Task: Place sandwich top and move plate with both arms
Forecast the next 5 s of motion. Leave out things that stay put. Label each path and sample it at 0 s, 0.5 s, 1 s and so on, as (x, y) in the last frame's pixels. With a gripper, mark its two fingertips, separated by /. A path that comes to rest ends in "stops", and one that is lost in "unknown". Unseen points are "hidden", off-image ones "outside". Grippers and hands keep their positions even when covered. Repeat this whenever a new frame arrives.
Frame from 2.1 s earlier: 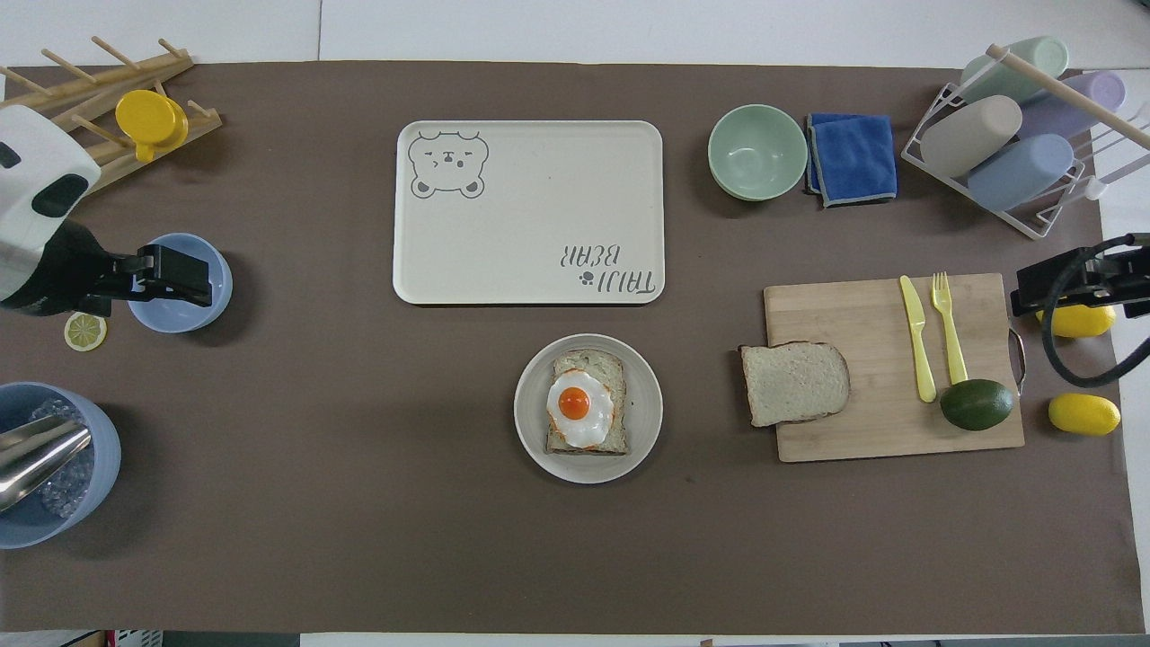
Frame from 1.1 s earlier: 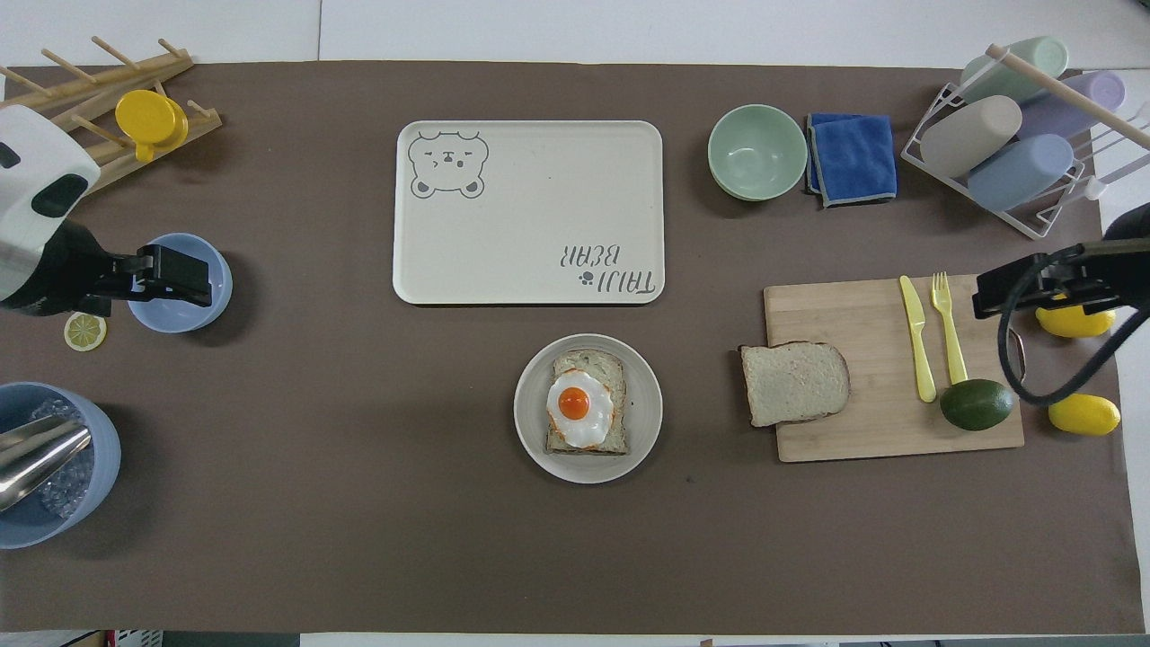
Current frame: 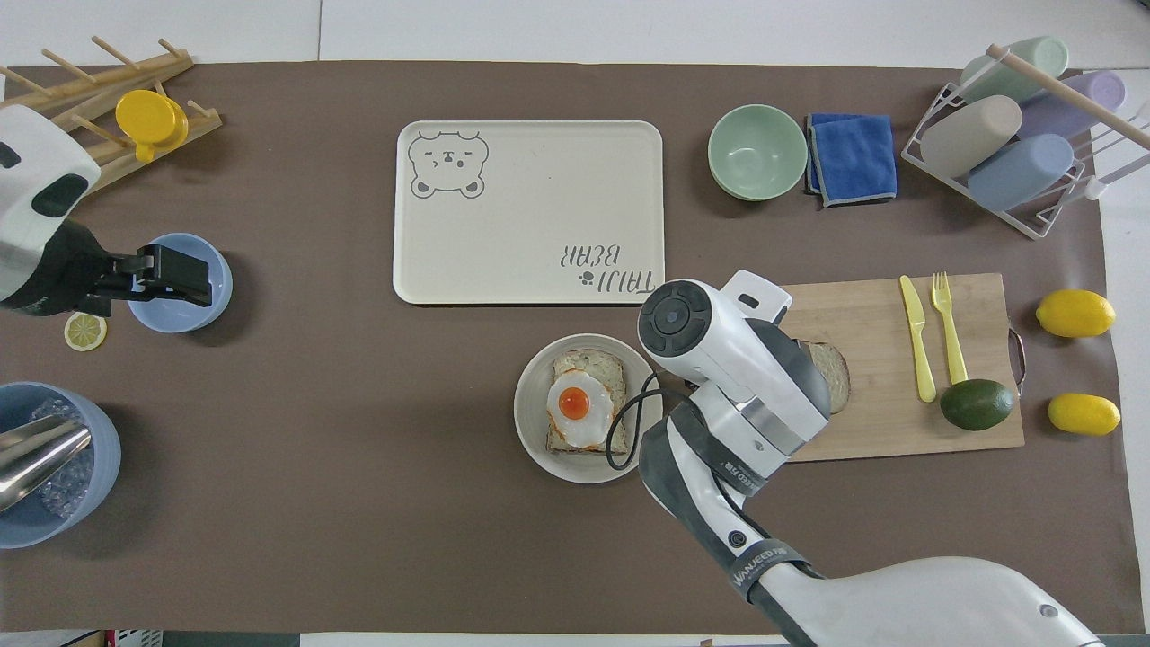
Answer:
plain bread slice: (794, 383) (796, 381) (763, 374) (673, 380) (607, 399) (597, 403) (594, 408) stops
robot's left gripper: (200, 292)/(104, 303) (200, 292)/(104, 303) (200, 292)/(104, 303) (200, 292)/(104, 303) (200, 292)/(104, 303) (200, 292)/(104, 303) (200, 292)/(104, 303) (200, 292)/(104, 303) (238, 301)/(143, 307) (359, 338)/(271, 344) (441, 373)/(367, 384)
robot's right gripper: (789, 367)/(725, 381) (786, 377)/(736, 388) (759, 380)/(752, 382) (633, 392)/(628, 394) (583, 409)/(579, 411) (569, 415)/(565, 417) (570, 417)/(533, 429) (754, 318)/(673, 321) (1007, 318)/(908, 320) (1065, 312)/(965, 317) (1073, 312)/(974, 315)

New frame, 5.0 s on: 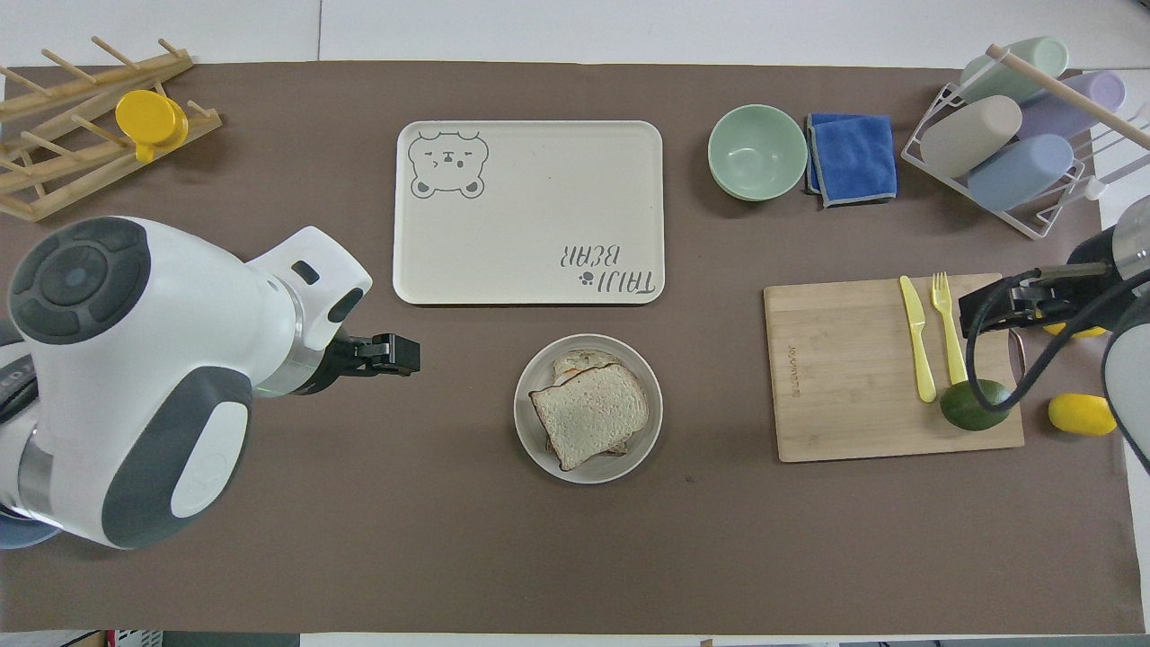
plain bread slice: (589, 415) (589, 415) (589, 415) (592, 415) (593, 415) (593, 415) (593, 410) (576, 356) (543, 253) (534, 197) (534, 197)
round white plate: (588, 408) (588, 408) (588, 408) (588, 408) (588, 408) (588, 408) (587, 403) (565, 354) (531, 257) (523, 202) (523, 200)
bread slice with fried egg: (586, 403) (586, 403) (586, 403) (586, 403) (586, 403) (586, 403) (585, 399) (564, 351) (529, 254) (521, 201) (521, 198)
robot's left gripper: (437, 371)/(362, 382) (500, 392)/(436, 408) (521, 406)/(467, 420) (531, 411)/(489, 423) (524, 414)/(500, 420) (528, 421)/(514, 425) (525, 421)/(522, 422) (496, 370)/(494, 371) (459, 262)/(456, 263) (452, 217)/(450, 218) (453, 220)/(450, 221)

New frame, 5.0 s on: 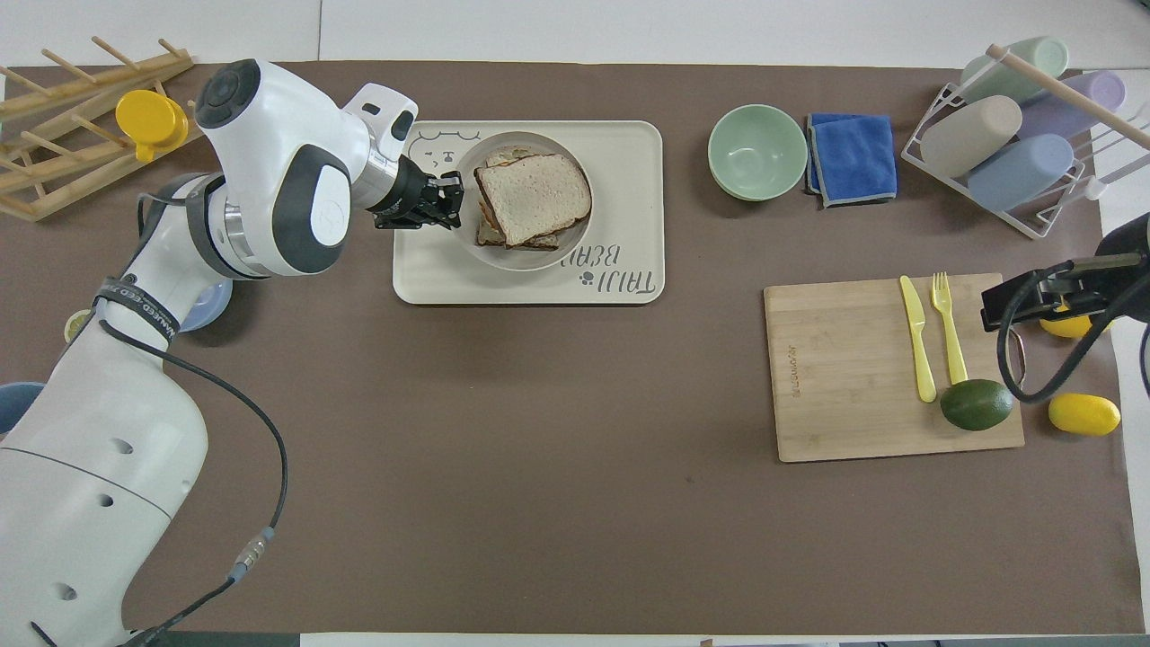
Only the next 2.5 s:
robot's left gripper: (453, 220)/(450, 221) (453, 224)/(451, 225) (448, 206)/(415, 218) (319, 148)/(250, 171) (224, 190)/(138, 214) (220, 289)/(127, 307)

